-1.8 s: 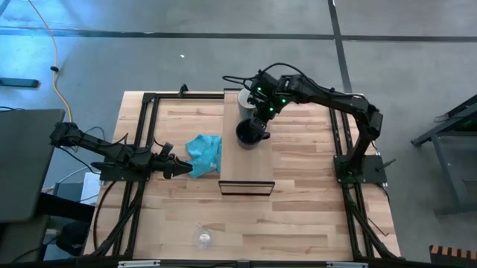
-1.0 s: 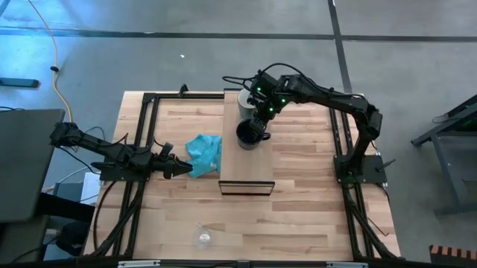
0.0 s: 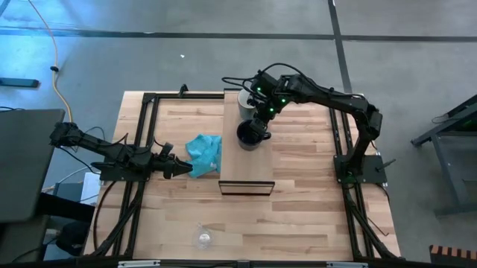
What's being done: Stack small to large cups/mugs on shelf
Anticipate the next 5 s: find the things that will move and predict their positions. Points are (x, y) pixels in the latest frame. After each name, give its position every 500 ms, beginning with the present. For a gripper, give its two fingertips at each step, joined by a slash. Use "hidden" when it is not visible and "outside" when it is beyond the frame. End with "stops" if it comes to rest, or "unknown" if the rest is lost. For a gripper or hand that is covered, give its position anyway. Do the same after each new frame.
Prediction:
robot's left gripper: (193, 167)/(193, 170) (193, 167)/(193, 170) (193, 167)/(193, 170) (193, 167)/(193, 170) (193, 167)/(193, 170) (193, 167)/(193, 170) (193, 167)/(193, 170) (193, 167)/(193, 170) (192, 171)/(192, 175) (191, 177)/(189, 180) (189, 181)/(187, 183)
robot's right gripper: (251, 124)/(252, 123) (251, 125)/(252, 123) (251, 125)/(252, 123) (252, 126)/(253, 123) (252, 126)/(253, 123) (252, 127)/(254, 123) (252, 128)/(254, 122) (253, 125)/(256, 119) (261, 122)/(263, 115) (274, 118)/(274, 110) (299, 109)/(298, 98)

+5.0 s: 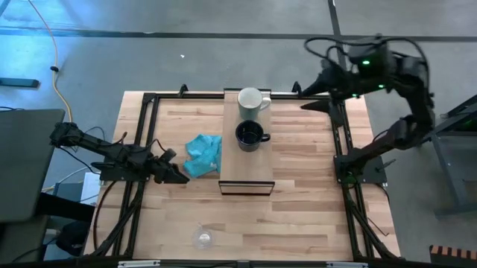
robot's left gripper: (189, 181)/(187, 183) (189, 182)/(186, 184) (189, 183)/(185, 185) (186, 188)/(182, 190) (186, 185)/(182, 190) (188, 184)/(183, 194) (193, 203)/(189, 214) (191, 224)/(187, 237) (187, 226)/(190, 236) (185, 229)/(193, 233) (189, 235)/(198, 238)
robot's right gripper: (299, 109)/(298, 98) (318, 108)/(316, 97) (315, 118)/(313, 107) (323, 120)/(322, 110) (323, 119)/(322, 108) (321, 119)/(321, 109) (321, 121)/(320, 111) (320, 122)/(320, 113) stops

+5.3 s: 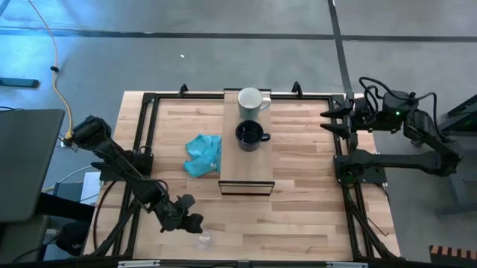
robot's left gripper: (193, 230)/(202, 233) (194, 229)/(202, 233) (193, 229)/(201, 233) (193, 229)/(201, 234) (194, 230)/(200, 234) (198, 234)/(203, 237) (197, 233)/(203, 237) (196, 233)/(201, 238) (199, 227)/(203, 233) (200, 213)/(202, 222) (198, 221)/(200, 229)

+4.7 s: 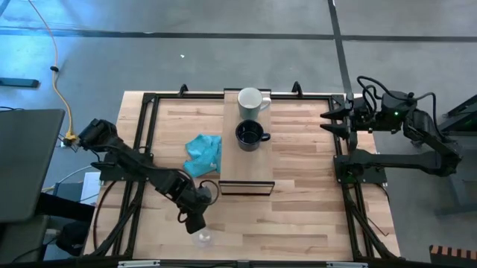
small clear glass cup: (202, 237) (202, 236) (201, 236) (199, 235) (197, 233) (195, 231) (193, 229) (191, 227) hidden hidden hidden
robot's left gripper: (198, 214)/(200, 223) (197, 222)/(199, 231) (199, 223)/(202, 231) (197, 223)/(200, 232) (196, 221)/(197, 231) (195, 216)/(194, 226) (197, 214)/(194, 224) (194, 212)/(193, 222) (189, 216)/(192, 225) (187, 217)/(193, 224) (180, 223)/(188, 228)

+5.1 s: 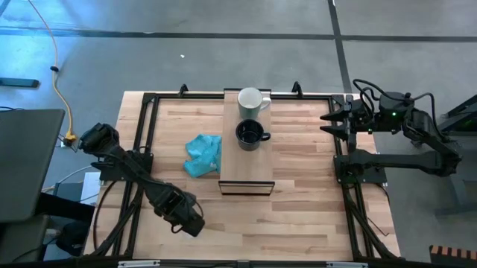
small clear glass cup: hidden hidden hidden (195, 225) (198, 222) (199, 220) stops
robot's left gripper: (181, 225)/(189, 230) (182, 227)/(190, 232) (185, 226)/(187, 228) (183, 223)/(184, 224) (189, 216)/(190, 217) (190, 209)/(190, 210) (190, 209)/(191, 210) (195, 209)/(196, 210) (195, 206)/(198, 212) (199, 205)/(200, 213) (199, 205)/(199, 211)

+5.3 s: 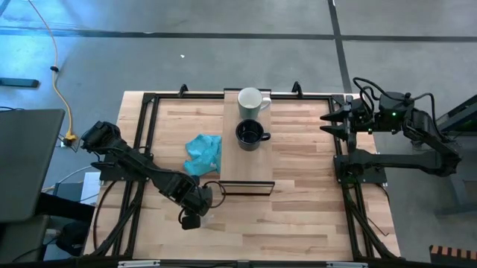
small clear glass cup: (201, 217) (201, 217) (201, 219) (205, 214) (211, 201) (215, 190) (217, 175) (223, 167) (235, 162) (239, 161) (243, 165)
robot's left gripper: (199, 207)/(199, 209) (199, 208)/(199, 208) (198, 210)/(198, 210) (203, 201)/(203, 201) (205, 187)/(205, 187) (210, 176)/(210, 176) (212, 160)/(212, 160) (219, 152)/(219, 152) (230, 145)/(230, 145) (234, 147)/(234, 147) (240, 151)/(240, 151)
robot's right gripper: (319, 128)/(319, 119) (319, 128)/(319, 119) (319, 128)/(319, 119) (319, 128)/(319, 119) (319, 129)/(319, 121) (320, 133)/(320, 125) (311, 141)/(310, 133) (317, 141)/(316, 133) (317, 144)/(316, 136) stops

